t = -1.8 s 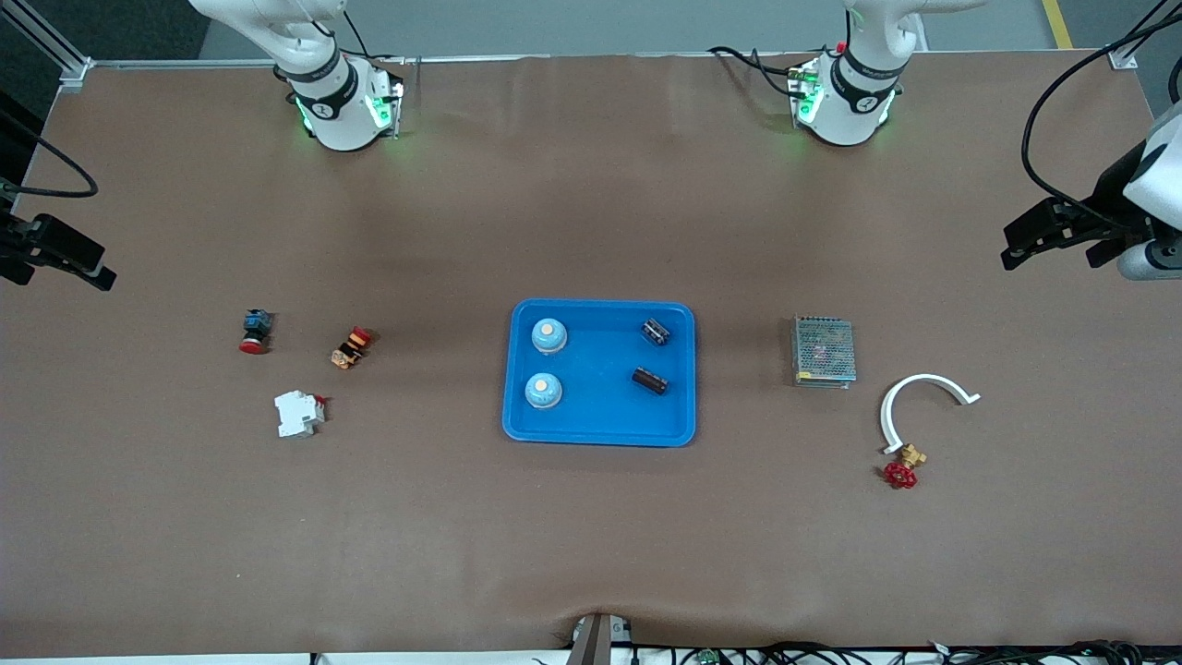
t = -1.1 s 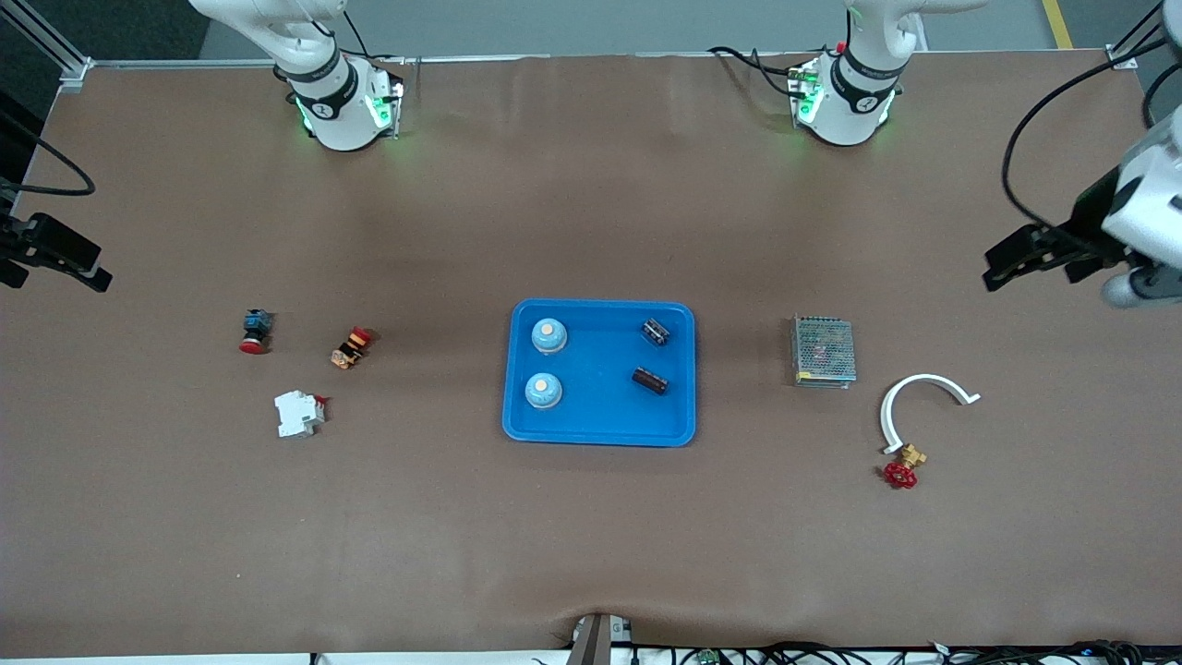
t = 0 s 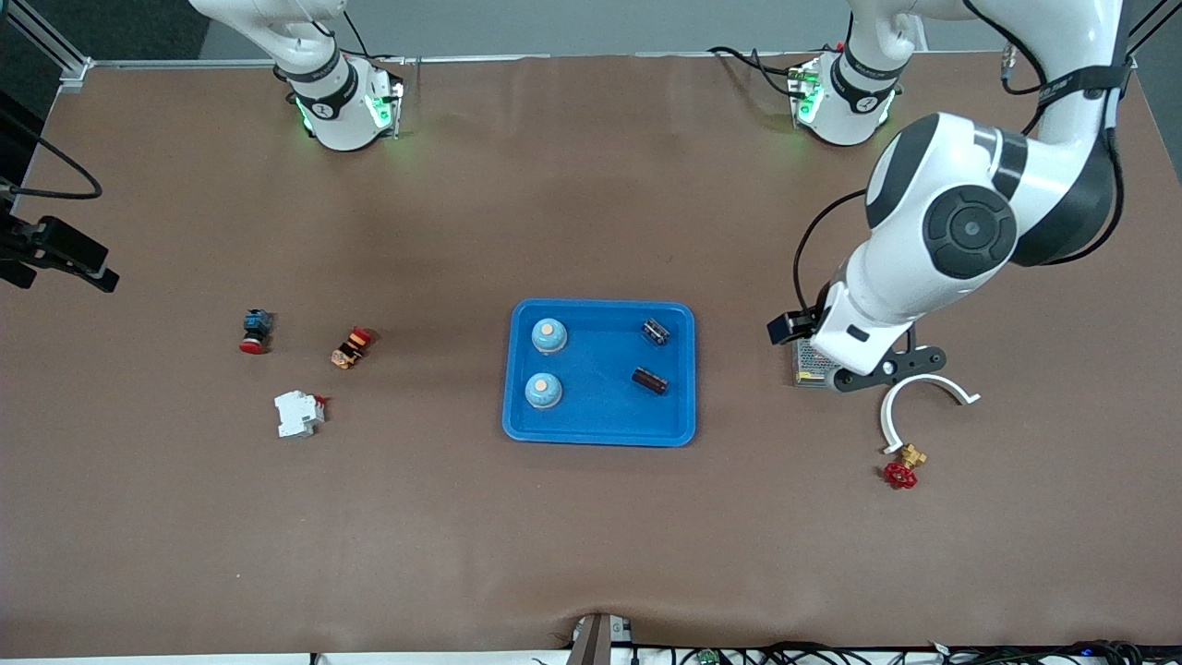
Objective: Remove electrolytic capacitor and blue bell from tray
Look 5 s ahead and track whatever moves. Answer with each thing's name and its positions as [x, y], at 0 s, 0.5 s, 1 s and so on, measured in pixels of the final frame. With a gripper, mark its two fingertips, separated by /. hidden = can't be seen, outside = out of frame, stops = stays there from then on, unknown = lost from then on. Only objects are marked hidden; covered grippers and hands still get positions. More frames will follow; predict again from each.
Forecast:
robot's left gripper: [783, 340]/[843, 325] [764, 370]/[815, 340] [702, 403]/[740, 364] [673, 421]/[705, 381] [635, 407]/[665, 368] [635, 410]/[662, 371] [631, 408]/[658, 370] [632, 407]/[659, 369] [629, 402]/[654, 366] [639, 396]/[649, 382] [650, 396]/[661, 381]
robot's right gripper: [37, 282]/[113, 285] [180, 321]/[244, 328] [377, 339]/[433, 353] [481, 338]/[532, 352] [507, 342]/[555, 354] [521, 335]/[568, 345] [531, 334]/[577, 342] [530, 333]/[576, 342] [530, 332]/[573, 340] stops

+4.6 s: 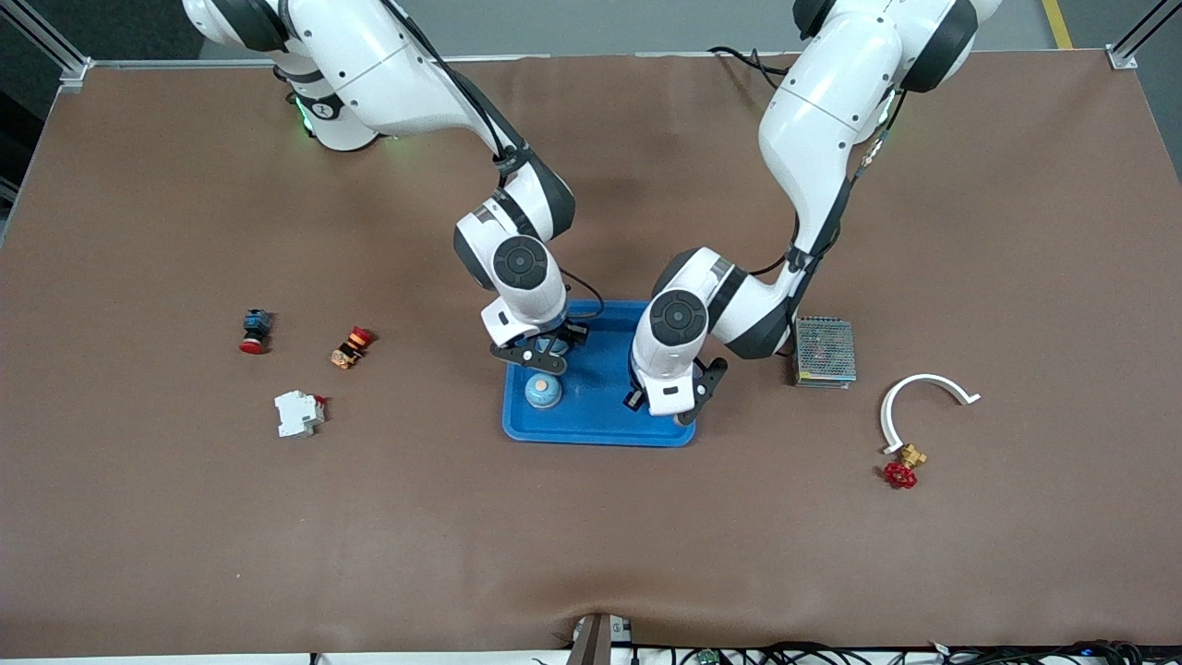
light blue bell: hidden hidden hidden [301, 410] [260, 417] [220, 423] stops
robot's left gripper: [640, 397]/[650, 383] [652, 394]/[662, 379] [701, 387]/[714, 372] [823, 398]/[840, 384] [968, 407]/[987, 397] [984, 414]/[1003, 406] [970, 431]/[987, 423] [957, 441]/[974, 433] [948, 446]/[964, 438] [939, 447]/[954, 439] [934, 452]/[968, 435]
robot's right gripper: [541, 334]/[571, 342] [520, 333]/[554, 340] [389, 376]/[426, 370] [284, 413]/[319, 398] [232, 432]/[263, 412] [202, 432]/[233, 411] [211, 428]/[240, 408] [188, 429]/[230, 400] [191, 422]/[241, 400] [294, 396]/[347, 405] [319, 389]/[368, 409]

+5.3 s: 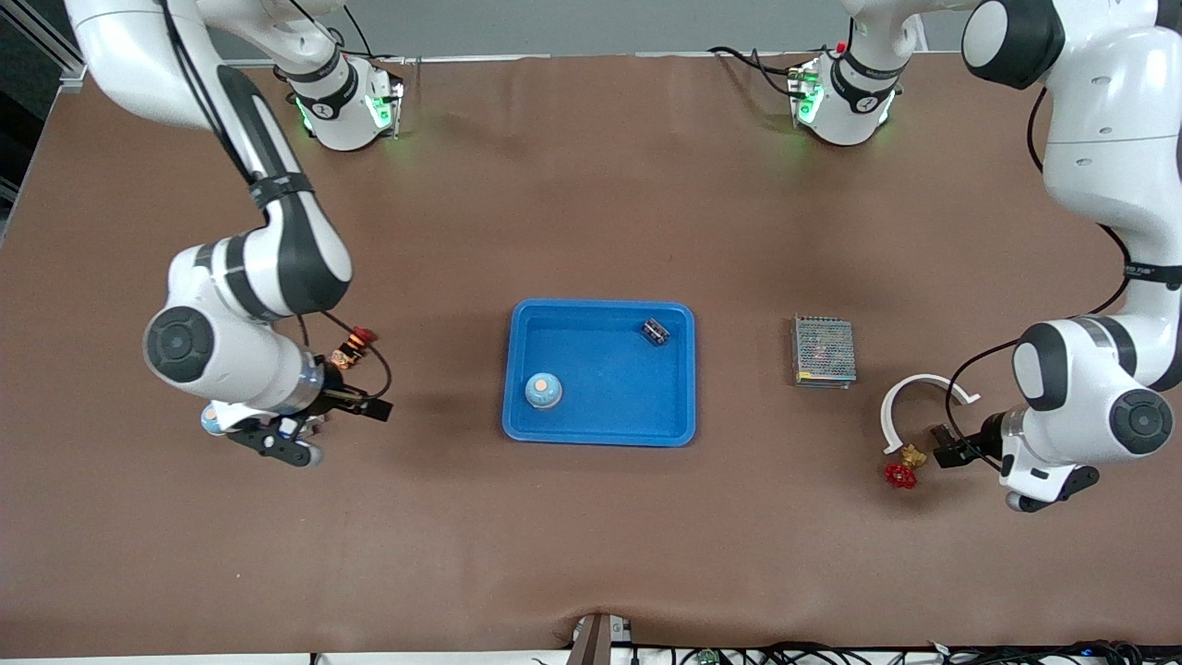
light blue bell: [543, 390] [543, 390] [543, 390] [543, 390] [543, 390] [543, 390] [543, 390] [543, 390] [518, 397] [459, 414] [401, 430]
robot's left gripper: [942, 455]/[985, 433] [952, 437]/[998, 410] [861, 414]/[906, 379] [766, 389]/[804, 347] [701, 370]/[733, 324] [658, 351]/[686, 308] [646, 352]/[672, 311] stops
robot's right gripper: [336, 393]/[386, 411] [437, 392]/[488, 401] [495, 389]/[542, 404] [519, 386]/[565, 399] [521, 386]/[567, 397] [520, 387]/[566, 398] [522, 389]/[568, 399] [530, 390]/[563, 398] [535, 391]/[567, 401] [479, 402]/[515, 406] [383, 438]/[419, 429]

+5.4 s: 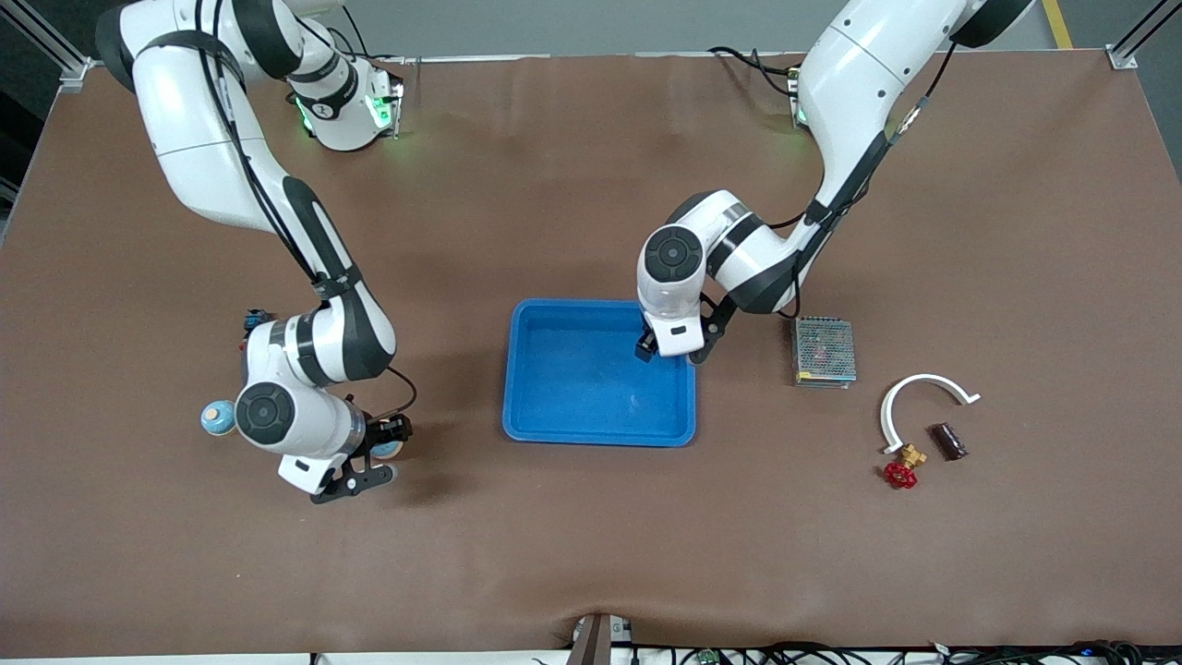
light blue bell: [384, 440] [368, 433] [362, 427] [364, 418] stops
robot's left gripper: [650, 351]/[675, 311] [644, 354]/[669, 314] [639, 357]/[663, 318] [632, 357]/[658, 319] [636, 359]/[660, 321] [643, 357]/[656, 337] [650, 361]/[659, 347] [667, 367]/[676, 351] [745, 371]/[758, 355] [920, 369]/[937, 355] [1075, 360]/[1096, 353]
robot's right gripper: [367, 448]/[402, 436] [351, 441]/[384, 429] [346, 435]/[379, 422] [348, 425]/[381, 412] [350, 424]/[383, 411] [352, 423]/[385, 411] [347, 425]/[394, 410] [319, 432]/[370, 415] [276, 444]/[331, 430] [196, 453]/[255, 444] [102, 397]/[169, 387]

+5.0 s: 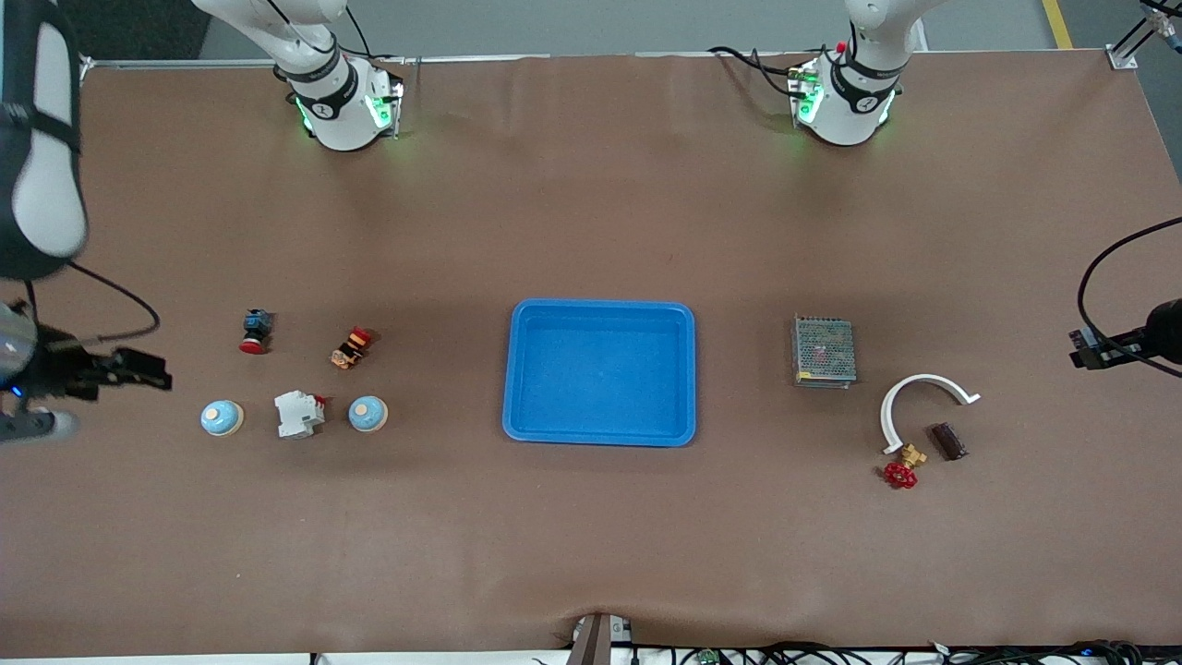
robot's left gripper: [1075, 360]/[1096, 353] [1016, 347]/[1036, 341] [968, 334]/[986, 328] [928, 342]/[944, 336] [908, 347]/[922, 341] [894, 354]/[907, 348] [899, 358]/[913, 352] [899, 363]/[933, 350] [944, 362]/[991, 345] [1022, 355]/[1078, 337] [1109, 324]/[1177, 310]
robot's right gripper: [102, 397]/[169, 387] [76, 290]/[150, 291] [83, 248]/[160, 250] [93, 257]/[167, 259] [71, 257]/[144, 265] [27, 255]/[98, 265] [30, 256]/[101, 265] [53, 260]/[128, 266] [52, 260]/[129, 266] stops

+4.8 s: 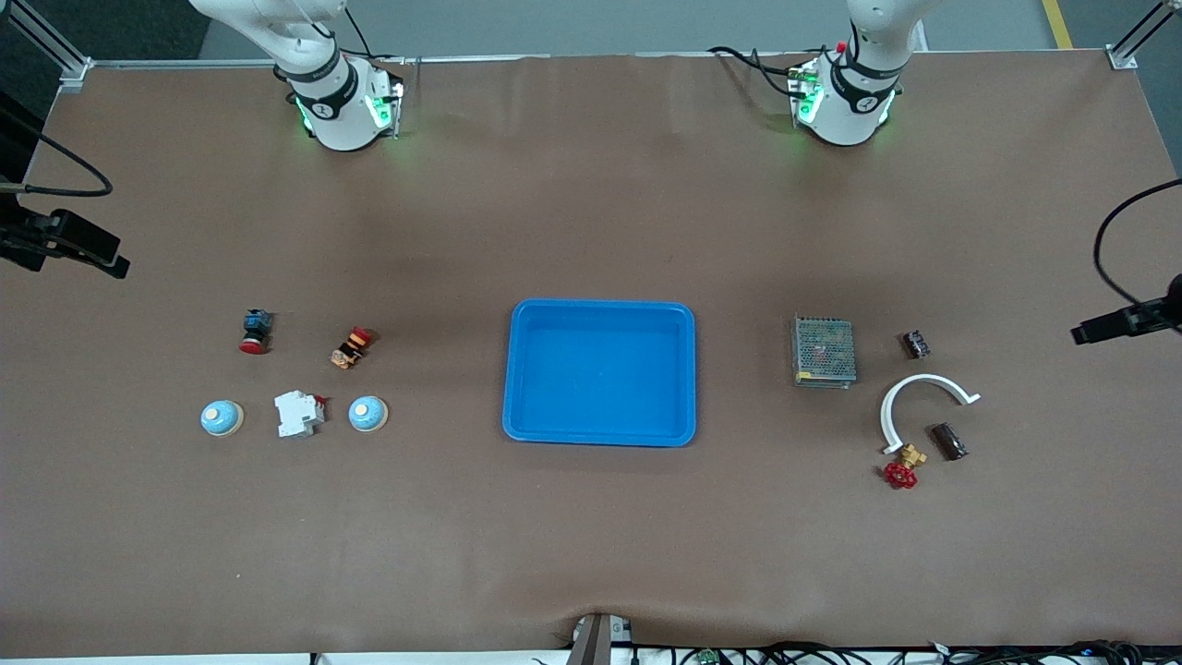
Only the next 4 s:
robot's left gripper: [1080, 336]/[1143, 321] [1107, 318]/[1179, 305] [1037, 318]/[1113, 311] [1037, 279]/[1118, 274] [1016, 253]/[1093, 250] [1011, 261]/[1087, 258] [994, 266]/[1070, 264] [982, 268]/[1058, 268] [997, 271]/[1074, 267]

